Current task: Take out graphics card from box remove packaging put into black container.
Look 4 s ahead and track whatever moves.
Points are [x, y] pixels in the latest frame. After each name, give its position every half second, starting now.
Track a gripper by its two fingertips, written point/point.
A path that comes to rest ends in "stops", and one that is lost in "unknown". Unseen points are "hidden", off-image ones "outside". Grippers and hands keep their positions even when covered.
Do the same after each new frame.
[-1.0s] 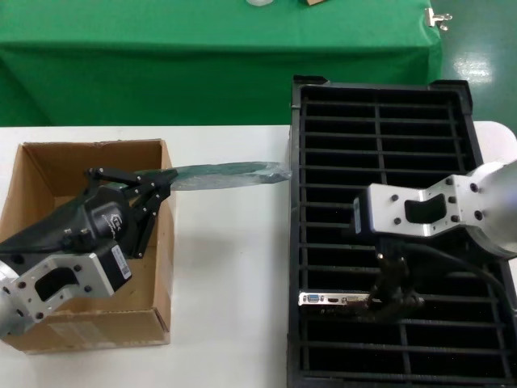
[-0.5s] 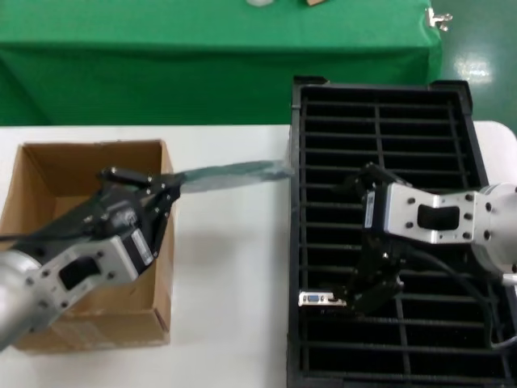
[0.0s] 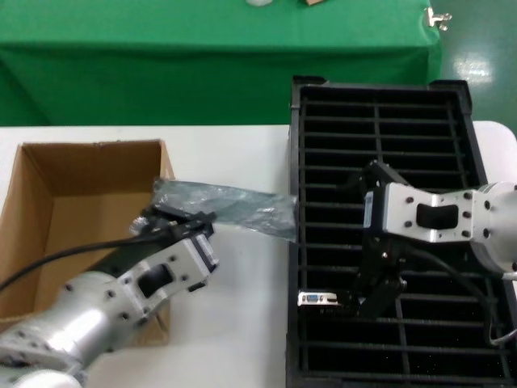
translucent anti-static bag: [220, 212] [223, 213] [240, 206] [241, 213] [235, 219] [225, 222] stops
robot's left gripper: [208, 216]/[211, 221] [216, 224]/[218, 229] [222, 202]/[226, 209] [235, 193]/[252, 216] [228, 179]/[269, 222] [186, 174]/[256, 224] [127, 190]/[213, 225] [64, 231]/[152, 242] [49, 244]/[137, 249]
robot's right gripper: [332, 292]/[341, 195] [333, 293]/[342, 194] [333, 293]/[342, 194] [289, 290]/[305, 191] [248, 264]/[284, 168] [256, 221]/[317, 143] [315, 198]/[392, 148] [399, 222]/[484, 203] [419, 234]/[505, 222]

